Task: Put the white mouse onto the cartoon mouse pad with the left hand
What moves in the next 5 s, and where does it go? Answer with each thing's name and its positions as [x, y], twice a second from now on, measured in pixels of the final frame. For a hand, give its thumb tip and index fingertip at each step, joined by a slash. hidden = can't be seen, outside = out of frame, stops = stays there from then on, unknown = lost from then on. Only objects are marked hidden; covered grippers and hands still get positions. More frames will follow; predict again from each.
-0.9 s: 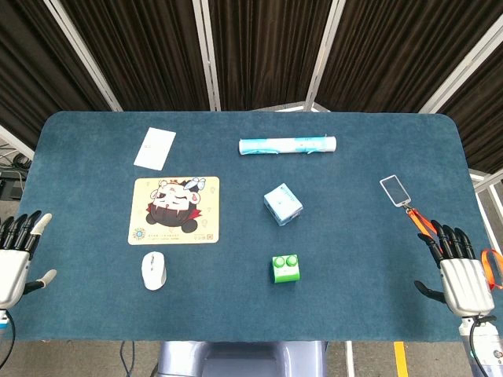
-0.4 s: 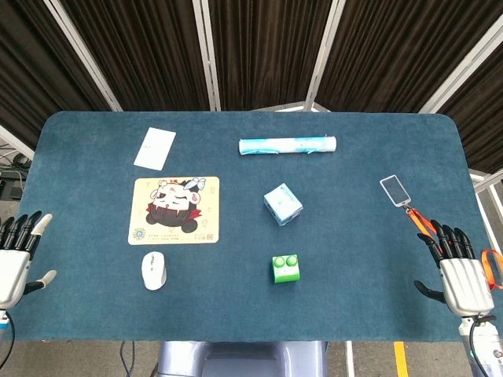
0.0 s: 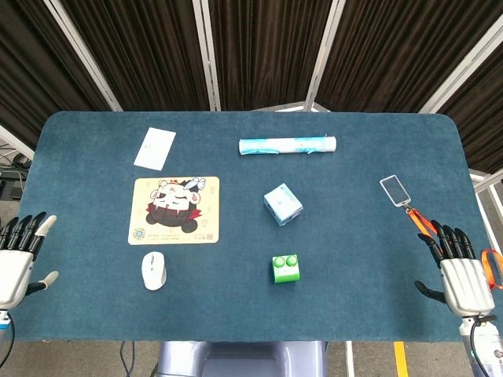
white computer mouse: [154, 270] [154, 270] [154, 270] [154, 270] [154, 270] [154, 271] [154, 264] [155, 244] [164, 216] [178, 210] [182, 210]
left robot hand: [57, 273]/[54, 217] [84, 267]/[105, 230] [123, 253]/[141, 242] [139, 261]/[153, 255] [148, 267]/[170, 258] [144, 270]/[169, 263] [144, 264]/[171, 257] [146, 245]/[174, 238] [154, 219]/[183, 212] [167, 212]/[195, 206] [170, 212]/[201, 203]
right robot hand: [415, 282]/[418, 234] [415, 282]/[419, 234] [419, 284]/[424, 236] stops

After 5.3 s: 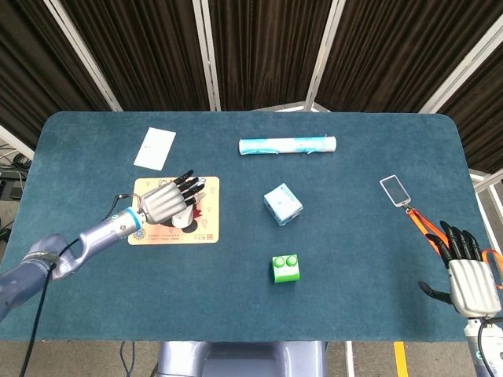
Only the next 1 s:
left robot hand: [169, 210]/[204, 195] [155, 223]/[176, 208] [57, 273]/[55, 218]

